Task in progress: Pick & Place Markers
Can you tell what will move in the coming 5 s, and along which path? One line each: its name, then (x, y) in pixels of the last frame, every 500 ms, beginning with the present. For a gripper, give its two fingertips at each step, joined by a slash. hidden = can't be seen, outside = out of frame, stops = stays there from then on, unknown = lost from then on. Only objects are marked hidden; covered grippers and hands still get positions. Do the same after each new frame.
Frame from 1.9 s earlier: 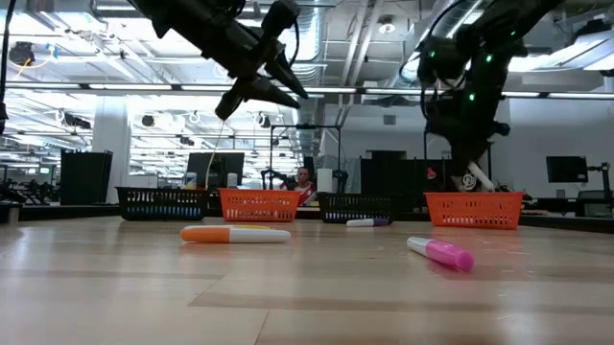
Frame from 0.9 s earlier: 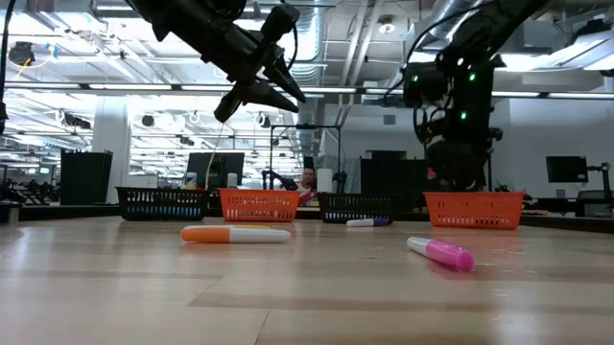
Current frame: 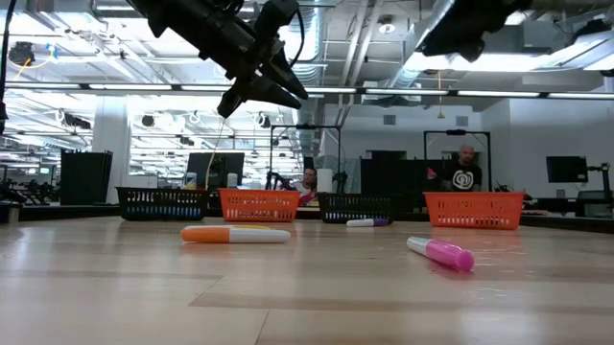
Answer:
purple-capped marker: (367, 222) (367, 222) (367, 222) (367, 222) (367, 222) (367, 222) (374, 223) (398, 219) (424, 203) (433, 146) (446, 120)
robot's left gripper: (301, 104)/(307, 97) (291, 115)/(297, 108) (246, 92)/(250, 84) (224, 96)/(228, 88) (225, 99)/(229, 91) (225, 97)/(229, 90) (226, 97)/(229, 89) (226, 96)/(230, 88) (227, 95)/(231, 87) stops
robot's right gripper: (426, 47)/(424, 55) (392, 120)/(391, 122) (365, 170)/(362, 169) (382, 200)/(374, 197) (372, 213)/(364, 209) (373, 227)/(367, 224) (374, 227)/(373, 226) (402, 222)/(401, 223) (436, 209)/(435, 211) (438, 148)/(437, 150) (447, 121)/(446, 122)

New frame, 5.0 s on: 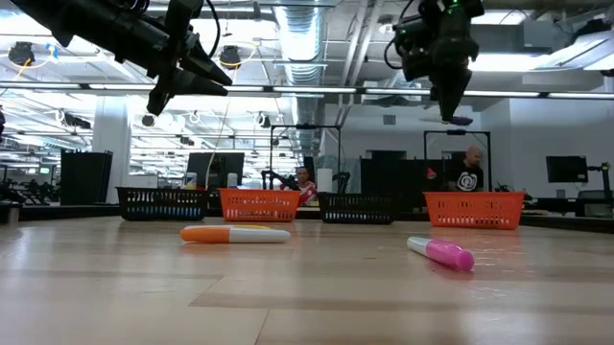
purple-capped marker: (446, 120) (459, 148) (465, 183) hidden hidden hidden hidden hidden hidden hidden hidden
robot's right gripper: (447, 121)/(446, 122) (459, 148)/(459, 149) (466, 185)/(467, 186) (464, 189)/(465, 189) (463, 189)/(464, 189) (450, 163)/(452, 165) (441, 76)/(436, 86) (422, 43)/(412, 58) (453, 78)/(448, 100) (410, 105)/(418, 128) (398, 165)/(416, 180)

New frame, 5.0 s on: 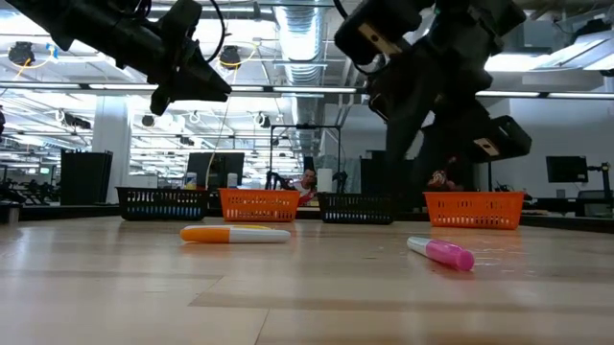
pink-capped marker: (441, 253) (441, 253) (441, 253) (470, 251) (493, 247) (496, 245) (495, 245) (495, 245) (495, 245) (487, 244) (490, 243)
robot's right gripper: (398, 165)/(416, 180) (424, 210)/(446, 222) (414, 241)/(437, 251) (447, 264)/(467, 265) (455, 258)/(468, 256) (447, 250)/(458, 247) (453, 240)/(465, 236) (441, 210)/(454, 208) (469, 202)/(487, 200) (465, 251)/(487, 250) (474, 258)/(482, 257)

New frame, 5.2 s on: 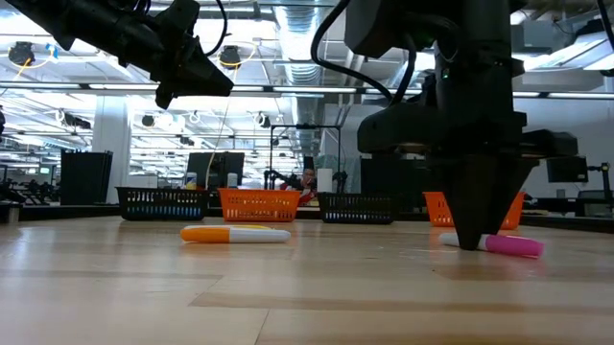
pink-capped marker: (492, 243) (495, 235) (495, 166) (483, 134) (470, 102) (475, 153) (475, 184) hidden hidden hidden hidden
robot's left gripper: (231, 93)/(233, 87) (231, 92)/(233, 87) (231, 91)/(234, 85) (233, 86)/(236, 79) (236, 78)/(239, 72) stops
robot's right gripper: (471, 256)/(474, 256) (474, 238)/(477, 236) (489, 169)/(490, 166) (463, 117)/(465, 115) (468, 106)/(469, 106) (468, 156)/(470, 156) (469, 190)/(470, 189) (472, 202)/(474, 201) (469, 203)/(470, 202) (450, 192)/(458, 190) (408, 99)/(413, 103)

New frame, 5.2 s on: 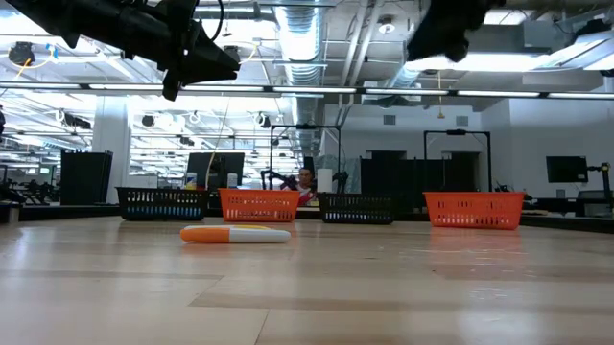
yellow-capped marker: (232, 230) (232, 230) (232, 230) (232, 230) (232, 230) (232, 230) (242, 230) (255, 230) (278, 162) (304, 76) (314, 21)
robot's left gripper: (237, 75)/(240, 68) (235, 50)/(234, 39) (252, 126)/(250, 109) (218, 188)/(205, 175) (233, 216)/(221, 214) (238, 246)/(228, 251) (249, 247)/(244, 254) (260, 247)/(260, 249) (287, 207)/(289, 208) (321, 85)/(324, 80) (322, 13)/(325, 6)
robot's right gripper: (408, 57)/(408, 66) (387, 15)/(384, 29) (408, 53)/(405, 62) (421, 65)/(417, 73) (420, 64)/(416, 72) (420, 64)/(416, 73) (419, 63)/(415, 72) (418, 64)/(415, 73) (440, 91)/(438, 97) (417, 95)/(418, 101) (358, 48)/(361, 59)

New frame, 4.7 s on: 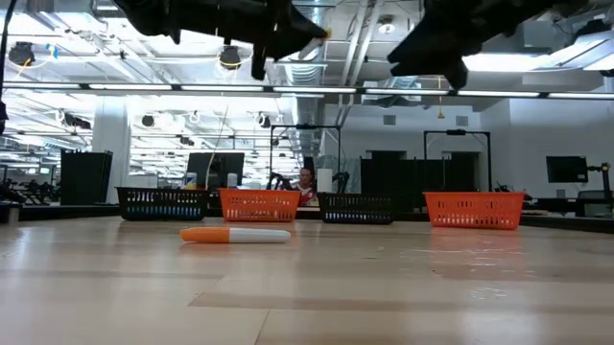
yellow-capped marker: (314, 42) (314, 7) (314, 3) (314, 2) (314, 1) (320, 10) (321, 11) (344, 16) (420, 87) (459, 155) hidden
robot's left gripper: (322, 46)/(326, 40) (322, 2)/outside outside outside outside outside outside outside (284, 11)/outside (280, 32)/(283, 2) (281, 29)/outside
robot's right gripper: (389, 64)/(391, 74) (350, 38)/(354, 50) (346, 5)/(349, 32) outside/(320, 25) outside/(307, 27) (302, 9)/(303, 23) (303, 14)/(303, 16) (326, 20)/(326, 21) (408, 100)/(409, 100) (466, 177)/(467, 176) (479, 204)/(481, 202)

